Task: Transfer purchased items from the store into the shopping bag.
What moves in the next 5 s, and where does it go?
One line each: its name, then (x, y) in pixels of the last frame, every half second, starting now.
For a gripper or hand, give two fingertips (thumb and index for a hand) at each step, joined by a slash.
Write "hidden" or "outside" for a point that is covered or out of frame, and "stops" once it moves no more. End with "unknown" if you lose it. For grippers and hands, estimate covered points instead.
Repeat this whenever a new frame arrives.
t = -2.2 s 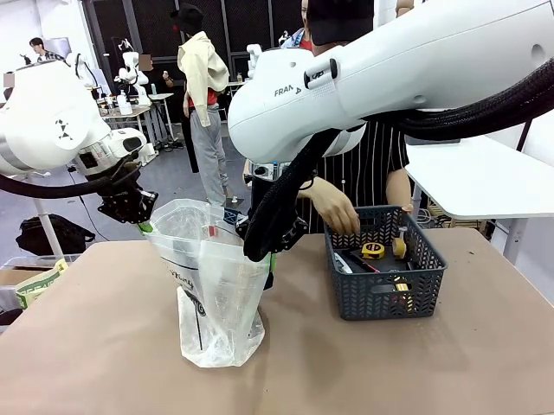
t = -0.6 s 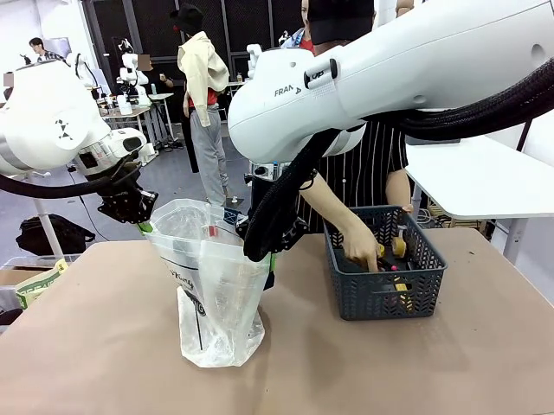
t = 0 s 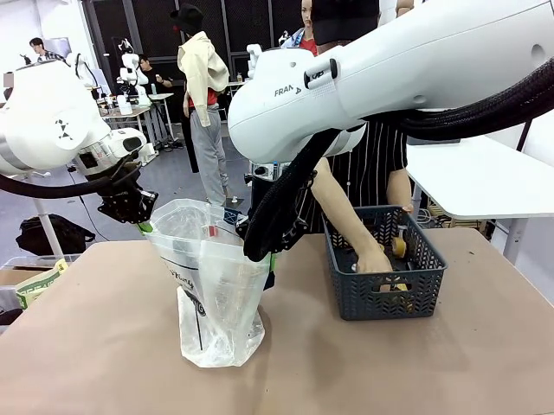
white utility knife: (361, 266) (320, 199) (244, 197) hidden hidden hidden hidden hidden hidden hidden hidden
red and black tool: hidden (343, 207) (240, 196) hidden hidden hidden hidden hidden hidden hidden hidden
yellow and black utility knife: (403, 290) (403, 290) (403, 290) (403, 290) (403, 290) (403, 290) (405, 286) (395, 277) (375, 264) (363, 261) (363, 261)
hand on the left: (390, 275)/(386, 290) (350, 202)/(346, 214) (245, 189)/(233, 201) (215, 229)/(203, 240) (242, 190)/(224, 208) (373, 204)/(376, 231) (415, 265)/(399, 289) (410, 267)/(397, 289) (391, 258)/(391, 275) (379, 251)/(389, 266) (380, 251)/(395, 266)

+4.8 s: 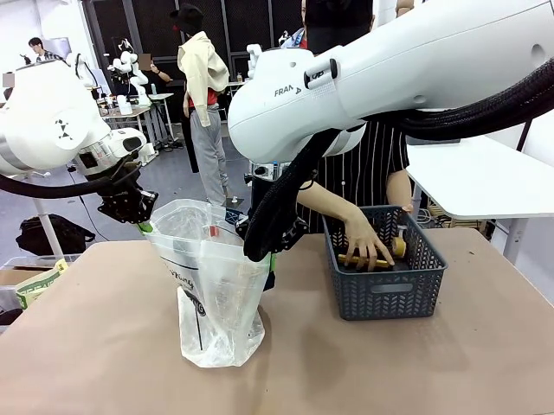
yellow tape measure: (373, 251) hidden hidden hidden (232, 190) (227, 225) hidden hidden hidden hidden hidden
yellow and black utility knife: (363, 261) (363, 262) (313, 230) (263, 197) (222, 192) (205, 213) hidden hidden hidden hidden hidden
yellowish tape roll: (399, 246) (399, 246) (399, 246) (399, 246) (399, 246) (399, 246) (399, 246) (399, 246) (388, 237) hidden (206, 229)
hand on the left: (379, 251)/(393, 265) (381, 252)/(397, 268) (327, 220)/(333, 239) (274, 188)/(269, 211) (241, 185)/(217, 209) (238, 221)/(204, 239) outside outside (393, 234)/(390, 251) outside (227, 223)/(194, 237)

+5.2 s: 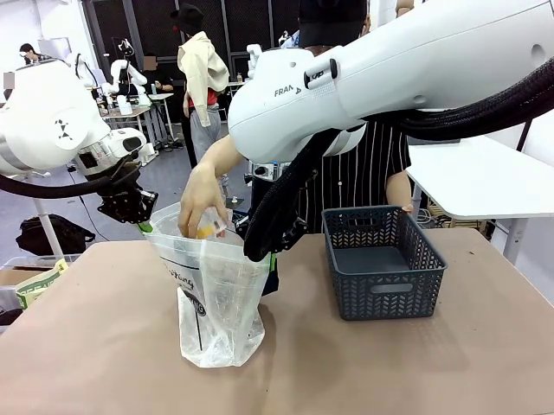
dark gray plastic basket: (384, 262) (383, 260) (381, 258) (383, 248) (401, 211) (424, 180) (448, 168) (471, 167) (493, 167) stops
hand on the left: (227, 223)/(194, 237) (264, 218)/(240, 236) (302, 212)/(285, 234) (332, 203)/(325, 225) (347, 178)/(353, 192) (385, 153)/(399, 170) (408, 151)/(433, 160) (439, 150)/(465, 159) (469, 150)/(497, 159) (467, 156)/(493, 167) (464, 162)/(487, 175)
hand on the right: (404, 208)/(412, 213) (401, 206)/(409, 210) (397, 204)/(406, 208) (391, 196)/(400, 198) (380, 178)/(390, 176) outside outside outside (448, 138)/(454, 147) (448, 144)/(454, 152) (446, 145)/(453, 154)
robot's left gripper: (148, 233)/(148, 233) (148, 233)/(148, 233) (148, 233)/(148, 233) (157, 235)/(145, 236) (168, 235)/(156, 237) (173, 235)/(161, 238) (188, 234)/(177, 239) (193, 231)/(184, 237) (195, 228)/(185, 235) (201, 219)/(181, 233) (202, 219)/(183, 235)
robot's right gripper: (268, 269)/(267, 269) (268, 269)/(267, 269) (266, 268)/(266, 268) (260, 266)/(260, 266) (257, 266)/(257, 266) (252, 265)/(252, 265) (244, 264)/(244, 264) (235, 264)/(235, 265) (219, 265)/(219, 265) (207, 267)/(207, 267) (198, 271)/(198, 271)

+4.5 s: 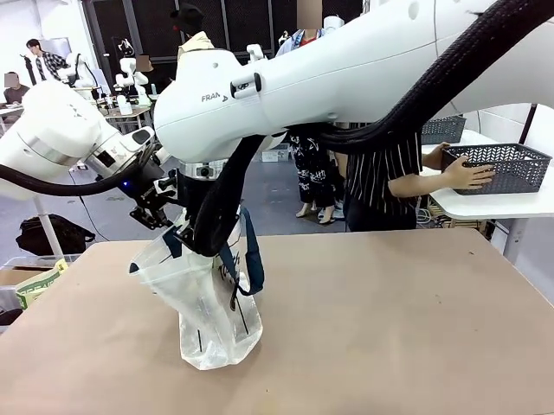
hand on the left: (467, 156)/(493, 167) (464, 162)/(487, 175) (464, 164)/(485, 177) (463, 164)/(485, 177) (463, 164)/(485, 177) outside outside outside outside outside outside
hand on the right: (448, 144)/(454, 152) (446, 145)/(453, 154) (445, 146)/(452, 155) (443, 147)/(452, 156) (442, 148)/(451, 156) (441, 154)/(450, 162) outside outside outside outside outside
robot's left gripper: (201, 219)/(181, 233) (202, 219)/(183, 235) (202, 220)/(184, 236) (206, 221)/(188, 237) (206, 221)/(188, 237) (207, 222)/(189, 237) (209, 224)/(191, 239) (206, 233)/(193, 240) (201, 237)/(199, 238) stops
robot's right gripper: (207, 267)/(207, 267) (198, 271)/(198, 271) (193, 271)/(193, 271) (184, 280)/(184, 280) (182, 283)/(181, 283) (177, 285)/(177, 286) (173, 289)/(172, 289) (172, 287)/(172, 287) (173, 286)/(173, 286) (179, 280)/(168, 288) (187, 264)/(158, 283)

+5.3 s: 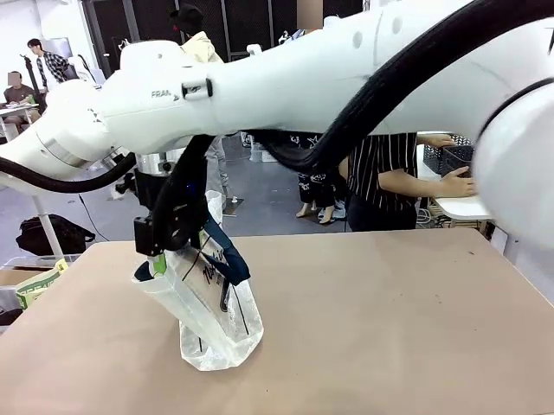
translucent shopping bag with blue handles: (203, 285) (203, 285) (203, 285) (203, 285) (169, 278) (125, 268) (90, 264) (69, 271) (57, 273) stops
hand on the right: (448, 137)/(454, 143) (428, 144)/(434, 150) outside (422, 164)/(429, 170) stops
robot's left gripper: (200, 236)/(198, 237) (200, 236)/(198, 237) (200, 236)/(198, 237) (200, 236)/(198, 237) (200, 232)/(198, 232) (151, 203)/(148, 203) (77, 194)/(74, 195) (51, 204)/(48, 205) (57, 185)/(40, 190) (87, 146)/(49, 155) (158, 173)/(117, 177)
robot's right gripper: (198, 248)/(162, 268) (270, 210)/(231, 221) (407, 209)/(363, 206) (483, 236)/(434, 224) (478, 234)/(430, 223) stops

